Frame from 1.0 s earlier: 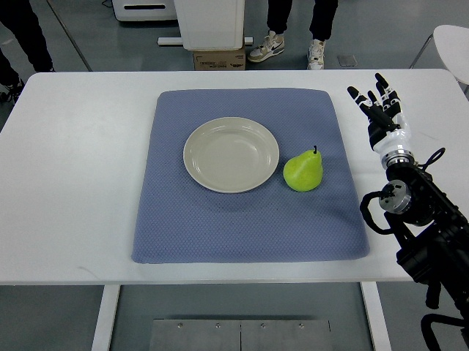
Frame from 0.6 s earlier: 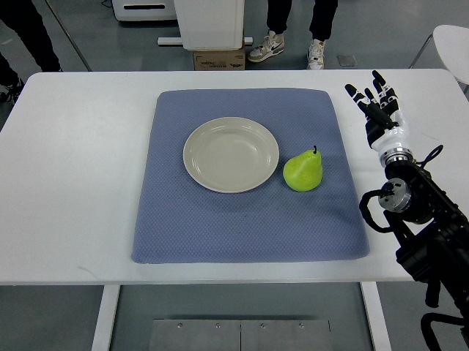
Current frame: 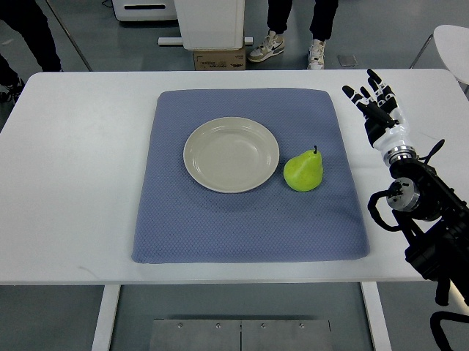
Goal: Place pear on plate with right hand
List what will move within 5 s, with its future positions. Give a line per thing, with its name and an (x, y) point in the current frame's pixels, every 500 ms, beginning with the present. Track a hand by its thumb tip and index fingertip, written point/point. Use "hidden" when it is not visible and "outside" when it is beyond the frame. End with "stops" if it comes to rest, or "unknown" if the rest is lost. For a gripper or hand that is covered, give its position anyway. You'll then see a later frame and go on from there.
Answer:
green pear: (303, 171) (303, 171) (303, 171) (303, 171) (303, 171) (304, 171) (305, 168) (306, 157) (298, 130) (264, 106) (217, 121)
black and white robot hand: (344, 88)/(369, 70) (361, 117)/(381, 94) (346, 141)/(360, 103) (314, 163)/(322, 117) (289, 169)/(300, 119) (281, 177)/(291, 128) (290, 182)/(302, 139) (291, 174)/(301, 137) (283, 148)/(293, 109) (250, 127)/(257, 81) (204, 143)/(207, 96)

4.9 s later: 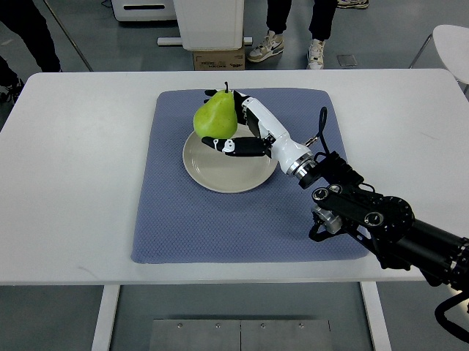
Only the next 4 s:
green pear: (215, 118) (226, 139) (229, 148) (232, 150) (236, 152) (240, 154) stops
black and white robot hand: (202, 140)/(205, 92) (214, 161)/(215, 117) (216, 169)/(217, 126) (219, 170)/(221, 128) (222, 174)/(223, 129) (234, 172)/(235, 122) (269, 151)/(277, 105) (322, 122)/(344, 86) (337, 106)/(363, 78)

